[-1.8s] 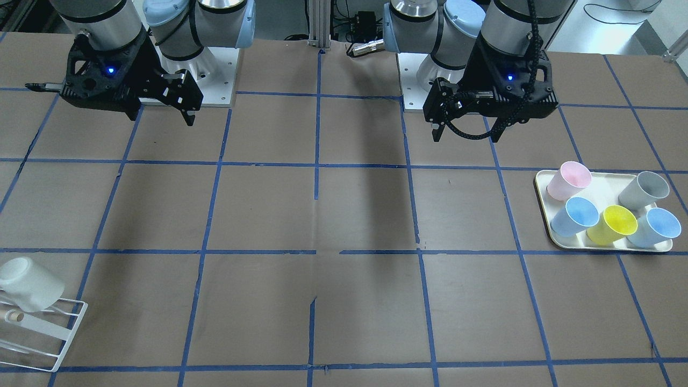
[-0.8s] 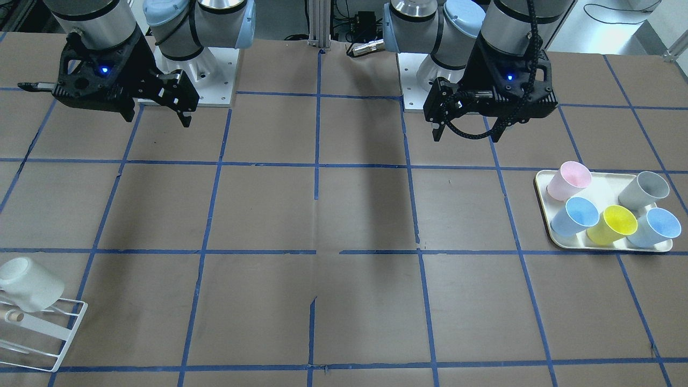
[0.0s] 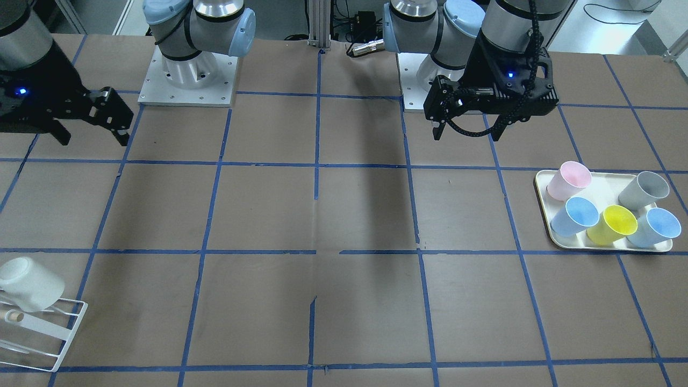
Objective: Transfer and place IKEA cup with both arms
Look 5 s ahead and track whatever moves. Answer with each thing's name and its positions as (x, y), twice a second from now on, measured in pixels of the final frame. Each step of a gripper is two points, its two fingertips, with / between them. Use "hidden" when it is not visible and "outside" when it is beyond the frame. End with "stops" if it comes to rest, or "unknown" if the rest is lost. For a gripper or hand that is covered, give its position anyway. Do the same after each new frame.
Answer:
robot's right gripper: (127, 143)/(73, 141) (63, 183)/(4, 190) (32, 237)/outside (39, 257)/outside (48, 262)/outside (51, 267)/outside (50, 270)/outside (50, 272)/(3, 284) (48, 272)/(3, 283) (44, 272)/(6, 282) (36, 271)/outside

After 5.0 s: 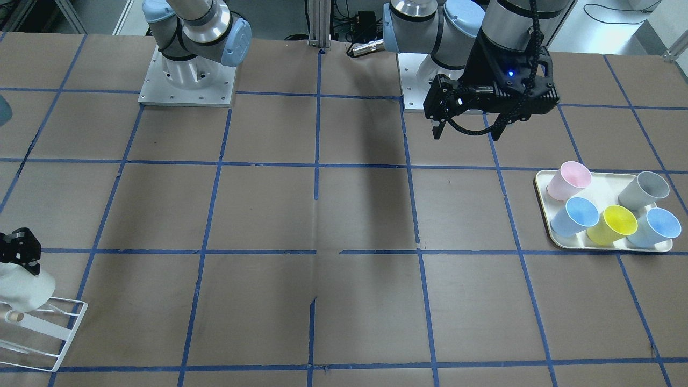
white plastic cup: (23, 285) (10, 264) (57, 231) (111, 197) (161, 164) (197, 141) (224, 143) (250, 144) (268, 144) (278, 142) (288, 139)
robot's left gripper: (491, 138)/(439, 137) (489, 141)/(441, 136) (467, 146)/(432, 134) (414, 142)/(394, 121) (372, 135)/(367, 103) (357, 137)/(355, 104) (337, 141)/(333, 105) (311, 143)/(303, 107) (298, 141)/(289, 105) (296, 142)/(286, 108) (288, 139)/(282, 120)
robot's right gripper: (36, 270)/outside (20, 248)/outside (16, 211)/outside (98, 182)/(65, 202) (166, 139)/(150, 166) (190, 117)/(187, 148) (217, 122)/(219, 149) (246, 126)/(247, 150) (261, 131)/(261, 152) (272, 125)/(272, 146) (281, 120)/(280, 141)

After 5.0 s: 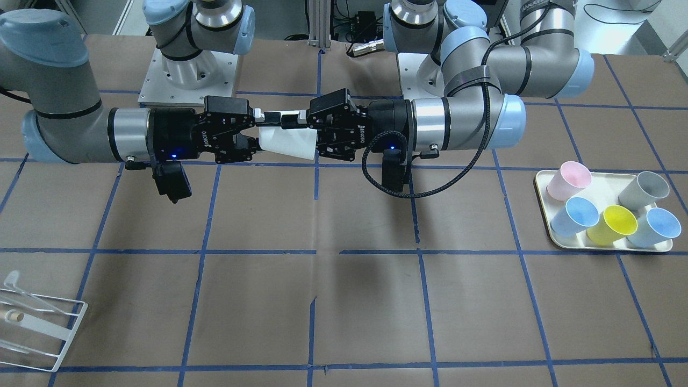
white plastic cup: (288, 139) (287, 140) (286, 141) (294, 145) (303, 151) (347, 149) (398, 146) (456, 147) (518, 150) (578, 153) (613, 154)
robot's left gripper: (288, 139)/(282, 120) (286, 133)/(283, 123) (286, 130)/(284, 125) (285, 125)/(285, 124) (296, 136)/(295, 135) (325, 150)/(323, 150) (373, 141)/(371, 140) (444, 134)/(443, 133) (509, 134)/(507, 133) (562, 143)/(561, 142) (606, 141)/(605, 140)
robot's right gripper: (281, 120)/(280, 141) (281, 118)/(279, 140) (275, 115)/(274, 142) (264, 114)/(262, 139) (192, 116)/(191, 138) (147, 124)/(136, 136) (153, 121)/(120, 122) (176, 126)/(126, 117) (198, 132)/(148, 121) (203, 120)/(153, 112) (201, 112)/(150, 108)

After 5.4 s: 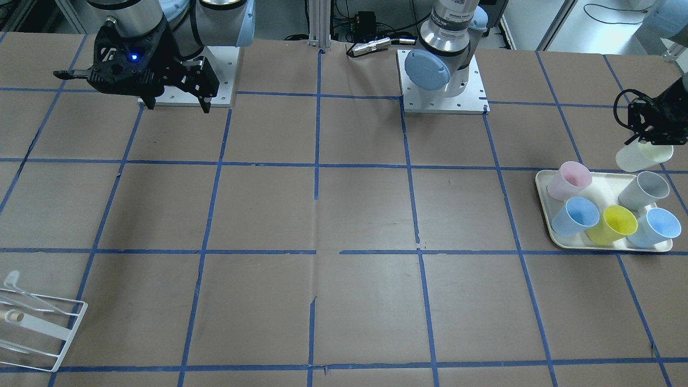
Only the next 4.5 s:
white plastic cup: (644, 155) (628, 166) (617, 174) (611, 180) stops
robot's left gripper: (627, 144)/(625, 143) (617, 158)/(616, 157) (604, 166)/(603, 165) (599, 171)/(598, 170) (608, 178)/(592, 160) (614, 165)/(592, 145) (617, 157)/(584, 138) (573, 152)/(534, 135) (517, 140)/(469, 124) (480, 137)/(429, 132)
robot's right gripper: (205, 110)/(155, 107) (205, 106)/(156, 103) (204, 106)/(155, 103) (202, 106)/(153, 103) (201, 107)/(152, 104) (198, 107)/(149, 104) (192, 108)/(143, 103) stops

